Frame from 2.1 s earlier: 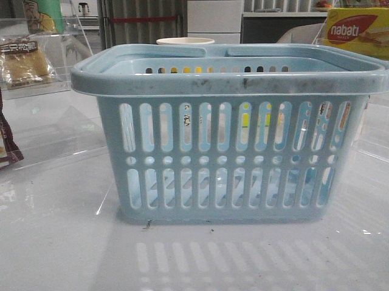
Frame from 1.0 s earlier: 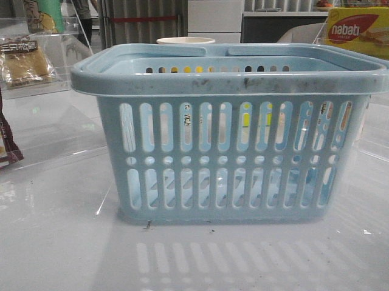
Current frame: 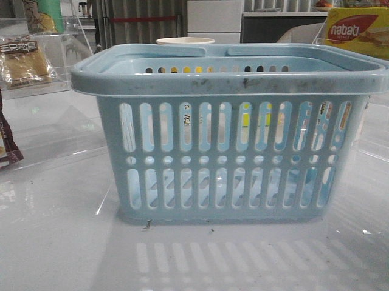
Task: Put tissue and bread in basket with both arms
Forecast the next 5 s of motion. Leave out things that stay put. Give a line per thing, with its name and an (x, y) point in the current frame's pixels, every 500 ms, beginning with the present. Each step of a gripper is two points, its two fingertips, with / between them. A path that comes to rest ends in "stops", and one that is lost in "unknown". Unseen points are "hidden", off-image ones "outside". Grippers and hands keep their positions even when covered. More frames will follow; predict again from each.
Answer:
black tissue pack: hidden hidden hidden hidden hidden hidden hidden hidden hidden (299, 187) (289, 191)

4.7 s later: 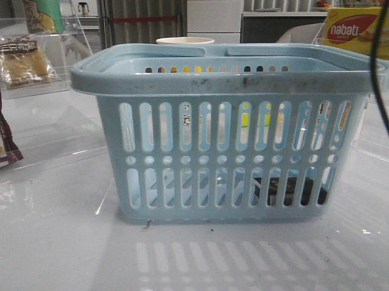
bread in clear wrapper: (26, 62) (26, 62) (26, 62) (27, 63) (28, 63) (29, 37) (29, 8) hidden (203, 144) stops
left gripper: outside outside outside outside (25, 73)/(29, 64) outside outside outside (199, 22)/(165, 18) outside outside

